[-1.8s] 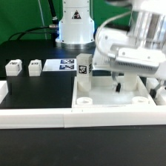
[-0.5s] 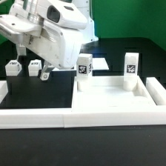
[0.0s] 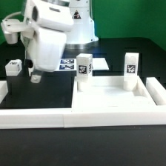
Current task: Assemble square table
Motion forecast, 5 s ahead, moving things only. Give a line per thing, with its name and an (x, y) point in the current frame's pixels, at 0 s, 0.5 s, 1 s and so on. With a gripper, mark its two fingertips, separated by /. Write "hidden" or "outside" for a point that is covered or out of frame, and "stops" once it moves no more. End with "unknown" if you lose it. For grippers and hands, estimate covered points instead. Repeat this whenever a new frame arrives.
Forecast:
gripper: (30, 80)/(27, 69) (18, 71)/(34, 64) (17, 71)/(39, 67) (18, 69)/(43, 70) (21, 71)/(46, 72) (19, 68)/(43, 67) (19, 68)/(42, 67) (14, 65)/(37, 63) (17, 66)/(40, 64) (23, 67)/(45, 65) (24, 68)/(45, 66)

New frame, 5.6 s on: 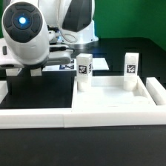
white table leg with tags: (36, 68) (33, 57) (30, 44) (31, 36) (60, 32) (80, 32) (88, 32) (128, 47) (139, 57) (140, 69) (142, 77)
gripper: (30, 67)/(40, 66) (25, 50)/(35, 48) (22, 45)/(33, 43) (25, 28)/(38, 26) (33, 29)/(47, 28) (84, 18)/(100, 18) (81, 18)/(98, 19) (121, 35)/(137, 34) (130, 46)/(145, 45) (131, 58)/(146, 57) (134, 66)/(149, 65)

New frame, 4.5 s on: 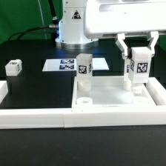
white table leg with tags: (140, 69) (142, 77) (143, 83) (142, 86) (141, 85) (140, 85) (140, 85) (140, 85) (143, 85) (143, 85) (149, 85)
white square tabletop: (111, 93) (111, 93) (110, 93) (110, 94) (110, 94) (110, 94) (110, 94) (110, 94) (110, 94) (111, 94) (118, 94)
white table leg with tags: (85, 71) (85, 71) (83, 71) (83, 71) (83, 71) (82, 71) (82, 71) (82, 71) (82, 71) (83, 71) (90, 71)
white table leg with tags: (131, 70) (131, 70) (130, 70) (129, 70) (129, 70) (129, 70) (129, 70) (129, 70) (129, 70) (130, 70) (136, 70)
gripper: (131, 58)/(146, 57) (134, 66)/(149, 65) (134, 71)/(148, 70) (134, 75)/(148, 74) (126, 75)/(156, 74) (123, 74)/(154, 73) (120, 70)/(153, 67) (127, 82)/(160, 80) (135, 82)/(152, 82) (136, 82)/(151, 83) (143, 81)/(153, 85)

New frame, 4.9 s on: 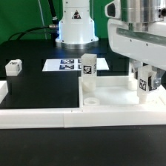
white table leg with tags: (148, 85) (153, 86) (153, 86) (154, 86) (154, 86) (153, 86) stops
white square tabletop: (117, 94) (121, 94) stops
gripper: (140, 81)/(151, 85) (148, 80)/(154, 85) (141, 80)/outside (138, 82)/outside (148, 82)/(163, 82) (150, 81)/(160, 86) (155, 81)/(161, 87) (145, 84)/outside (138, 85)/outside (145, 84)/(160, 85) (145, 84)/(160, 85)

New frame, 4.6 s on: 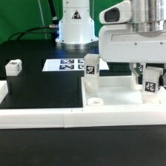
gripper: (145, 84)/(160, 85) (145, 84)/(160, 85) (145, 84)/(160, 85) (147, 79)/outside (141, 81)/outside (140, 85)/outside (147, 83)/(162, 82) (144, 80)/(157, 84) (144, 80)/(151, 85) (146, 79)/(144, 85) (147, 79)/(144, 85)

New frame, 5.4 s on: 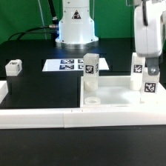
gripper: (156, 66)/(153, 76) (155, 54)/(153, 63) (143, 54)/(145, 61) (87, 45)/(100, 47) (81, 47)/(103, 47) (33, 58)/(59, 58) outside/(15, 62) outside/(15, 63) outside/(16, 74) (1, 74)/(22, 71) outside/(21, 67)

